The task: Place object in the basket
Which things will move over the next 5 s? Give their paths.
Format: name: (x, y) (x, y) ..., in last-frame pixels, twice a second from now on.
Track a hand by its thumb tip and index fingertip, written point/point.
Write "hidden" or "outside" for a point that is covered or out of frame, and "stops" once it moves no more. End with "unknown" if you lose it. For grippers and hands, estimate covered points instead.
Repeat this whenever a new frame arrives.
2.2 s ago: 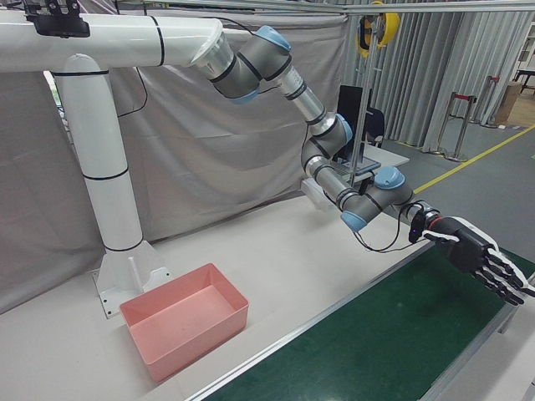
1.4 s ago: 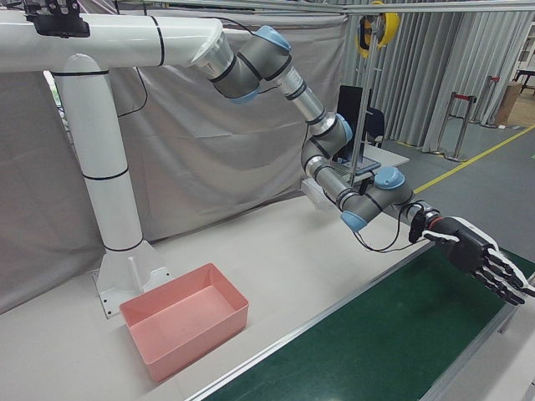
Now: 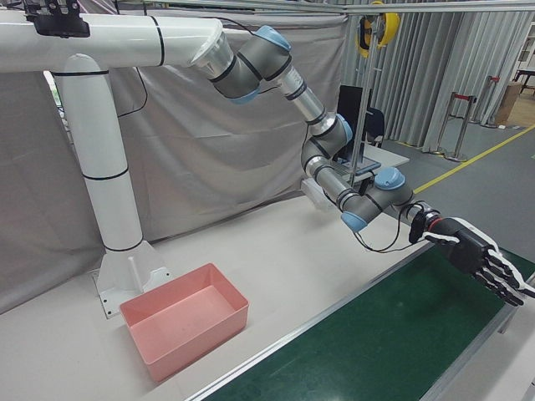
five-fingered robot hand: (424, 235)/(533, 295) (424, 235)/(533, 295) (424, 235)/(533, 295) (424, 235)/(533, 295) (424, 235)/(533, 295) (423, 234)/(533, 295) (423, 234)/(533, 295) (423, 234)/(533, 295) (419, 238)/(533, 302) (408, 248)/(529, 320) (397, 259)/(526, 339)

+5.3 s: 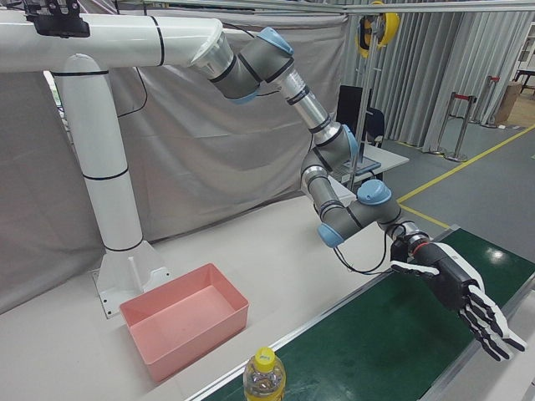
drink bottle with yellow cap: (264, 399) (285, 383) (307, 367) (322, 356) (338, 344) (353, 333) (364, 324) (373, 316) (382, 309) (377, 299) (331, 288)
five-fingered robot hand: (391, 265)/(524, 349) (377, 270)/(505, 358) (363, 276)/(486, 367) (361, 277)/(481, 368) (358, 278)/(476, 369) (356, 278)/(471, 368) (355, 278)/(457, 359) (358, 283)/(429, 340) (361, 288)/(400, 321) (353, 287)/(370, 305) (311, 277)/(320, 298)

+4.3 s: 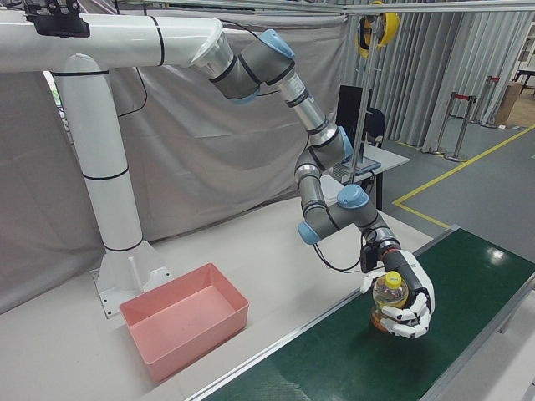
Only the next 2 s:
drink bottle with yellow cap: (388, 304) (359, 291) (289, 285) (219, 279) (171, 275)
five-fingered robot hand: (363, 291)/(384, 310) (337, 281)/(349, 299) (272, 271)/(276, 296) (206, 262)/(203, 292) (161, 256)/(153, 290)

